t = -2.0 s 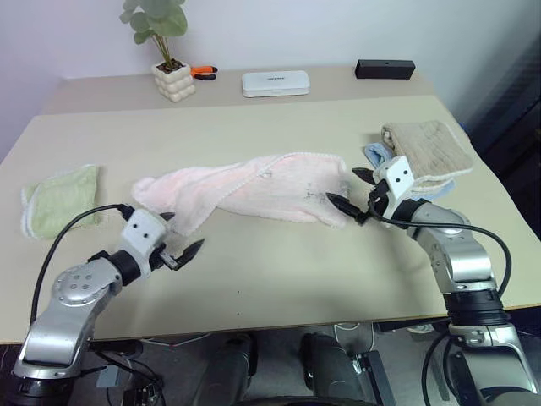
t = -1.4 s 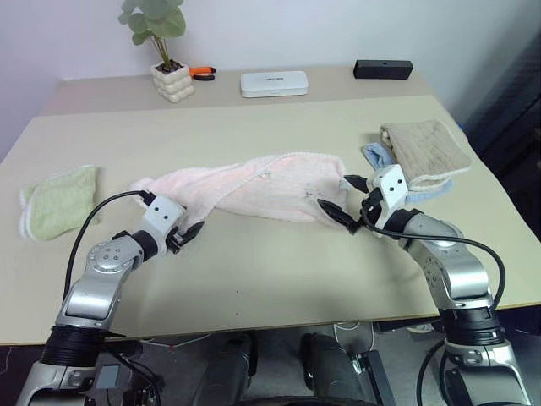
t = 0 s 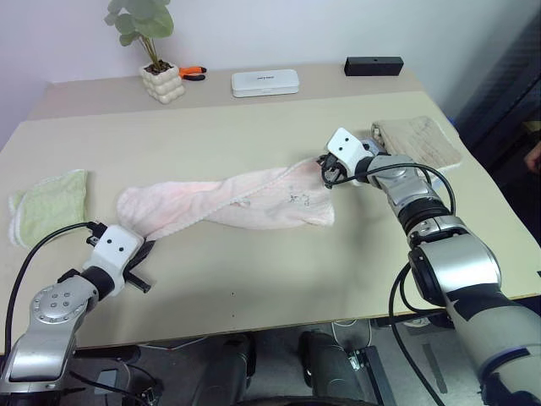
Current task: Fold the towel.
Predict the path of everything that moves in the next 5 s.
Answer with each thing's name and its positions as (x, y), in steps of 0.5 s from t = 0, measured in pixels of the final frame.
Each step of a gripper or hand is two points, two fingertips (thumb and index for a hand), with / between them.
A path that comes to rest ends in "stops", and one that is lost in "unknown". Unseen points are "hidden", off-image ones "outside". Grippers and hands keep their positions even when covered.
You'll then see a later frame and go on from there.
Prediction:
pink towel: (230, 200) (223, 178) (215, 151) (223, 173) (227, 190) (230, 198) (228, 198) (227, 198) (241, 198) (277, 198) (270, 202)
left gripper: (152, 239)/(156, 241) (133, 209)/(136, 211) (110, 171)/(113, 173) (114, 196)/(116, 198) (124, 194)/(125, 196) (140, 193)/(143, 197) (182, 200)/(192, 212) (224, 208)/(241, 228) (236, 209)/(256, 232) (227, 211)/(249, 231) (225, 210)/(246, 230)
right gripper: (318, 159)/(317, 162) (326, 140)/(325, 142) (338, 115)/(337, 119) (340, 157)/(339, 161) (335, 158)/(334, 162) (328, 161)/(327, 166) (326, 176)/(324, 177) (323, 191)/(322, 188) (340, 185)/(338, 182) (385, 178)/(385, 174) (338, 189)/(335, 190)
human hand: (536, 172)/(527, 168) (534, 166)/(525, 163) (532, 160)/(523, 158) (535, 168)/(527, 165) (537, 171)/(530, 168) stops

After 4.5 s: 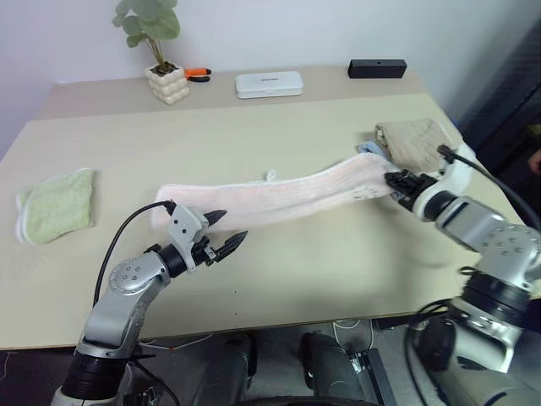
pink towel: (277, 198) (270, 202) (254, 206) (255, 206) (253, 206) (256, 204) (243, 201) (191, 195) (219, 203) stops
left gripper: (227, 211)/(249, 231) (225, 210)/(246, 230) (223, 208)/(244, 227) (209, 207)/(232, 222) (174, 220)/(201, 222) (168, 224)/(185, 217) (163, 199)/(168, 197) (123, 173)/(128, 172) (238, 202)/(244, 206) (211, 198)/(228, 208) (196, 185)/(200, 187)
right gripper: (385, 178)/(385, 174) (338, 189)/(335, 190) (285, 201)/(282, 206) (301, 187)/(299, 191) (287, 187)/(280, 204) (273, 169)/(260, 213) (263, 181)/(252, 226) (273, 190)/(263, 233) (279, 195)/(270, 232) (275, 194)/(269, 213) (242, 181)/(239, 186)

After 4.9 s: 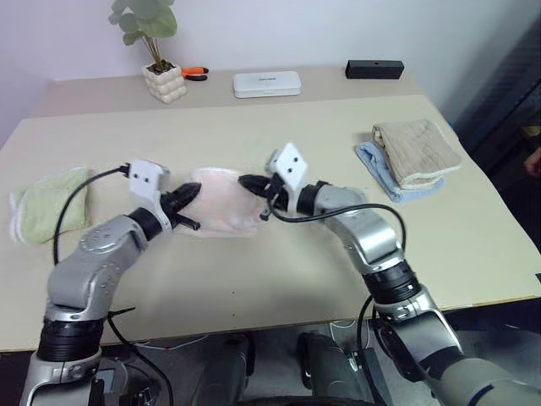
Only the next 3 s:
pink towel: (220, 203) (221, 206) (209, 191) (197, 172) (44, 164) (39, 202) (44, 200)
left gripper: (198, 183)/(201, 184) (191, 195)/(194, 197) (159, 179)/(169, 178) (165, 171)/(170, 169) (20, 174)/(25, 173) (18, 204)/(23, 202) (20, 173)/(25, 170)
right gripper: (239, 177)/(238, 180) (251, 200)/(245, 210) (259, 191)/(249, 222) (255, 194)/(244, 234) (255, 196)/(243, 240) (273, 181)/(257, 219) (302, 156)/(278, 186)
human hand: (535, 177)/(527, 173) (538, 176)/(531, 173) (504, 146)/(496, 145) (465, 115)/(456, 117) (456, 119)/(447, 120) (473, 132)/(463, 133) (488, 137)/(478, 139)

